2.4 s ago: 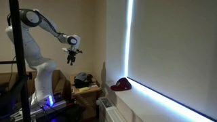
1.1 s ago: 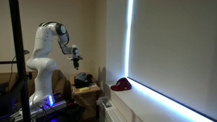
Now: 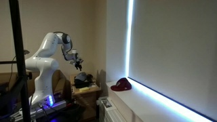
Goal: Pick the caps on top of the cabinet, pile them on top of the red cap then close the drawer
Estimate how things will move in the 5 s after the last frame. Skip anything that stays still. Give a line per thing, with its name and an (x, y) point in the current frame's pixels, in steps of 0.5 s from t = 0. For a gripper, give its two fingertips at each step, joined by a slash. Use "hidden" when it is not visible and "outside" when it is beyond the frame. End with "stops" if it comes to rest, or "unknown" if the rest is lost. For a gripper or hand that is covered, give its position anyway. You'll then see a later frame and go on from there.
grey-blue cap: (81, 77) (81, 77) (81, 77) (81, 76) (81, 74) (82, 69) (84, 65) (81, 64) (72, 66) (77, 68) (90, 73)
gripper: (81, 71)/(78, 70) (81, 72)/(78, 71) (84, 76)/(81, 74) (84, 76)/(82, 75) (84, 74)/(83, 74) (83, 67)/(83, 67) (85, 62)/(85, 61) (82, 61)/(82, 61) (71, 63)/(72, 63) (74, 66)/(75, 66) (88, 72)/(89, 72)

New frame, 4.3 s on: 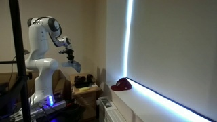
grey-blue cap: (73, 66) (86, 71) (97, 75) (102, 75) (111, 71) (118, 66) (123, 63) (125, 61) (125, 61) (124, 66) (122, 83)
gripper: (72, 63)/(73, 63) (83, 71)/(83, 71) (97, 72)/(98, 71) (101, 71)/(101, 71) (108, 68)/(108, 68) (118, 62)/(119, 62) (120, 61)/(120, 61) (123, 59)/(123, 59) (123, 58)/(123, 58) (122, 59)/(122, 59) (120, 61)/(122, 59)

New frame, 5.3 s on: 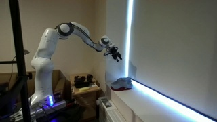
gripper: (118, 61)/(121, 60) (118, 62)/(120, 61) (115, 65)/(114, 64) (105, 74)/(103, 73) (103, 73)/(100, 72) (99, 74)/(95, 73) (82, 73)/(78, 72) (78, 73)/(73, 72) (80, 77)/(75, 76) (81, 78)/(77, 78) (81, 79)/(79, 79)

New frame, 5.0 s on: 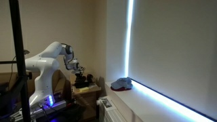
black cap: (80, 80) (81, 77) (82, 70) (80, 63) (78, 62) (76, 64) (74, 67) (62, 75) (64, 79) (73, 86) (78, 92)
gripper: (81, 79)/(79, 79) (81, 75)/(80, 75) (82, 68)/(81, 68) (79, 59)/(79, 59) (74, 57)/(74, 57) (75, 57)/(75, 57) (75, 63)/(75, 63) (60, 69)/(61, 69) (62, 70)/(62, 70) (73, 80)/(73, 80) (78, 87)/(78, 87)

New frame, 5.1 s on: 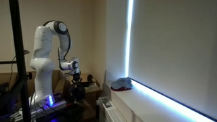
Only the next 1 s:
black cap: (78, 93) (92, 81) (99, 71)
gripper: (77, 86)/(78, 86) (91, 77)/(91, 77) (98, 62)/(98, 61)

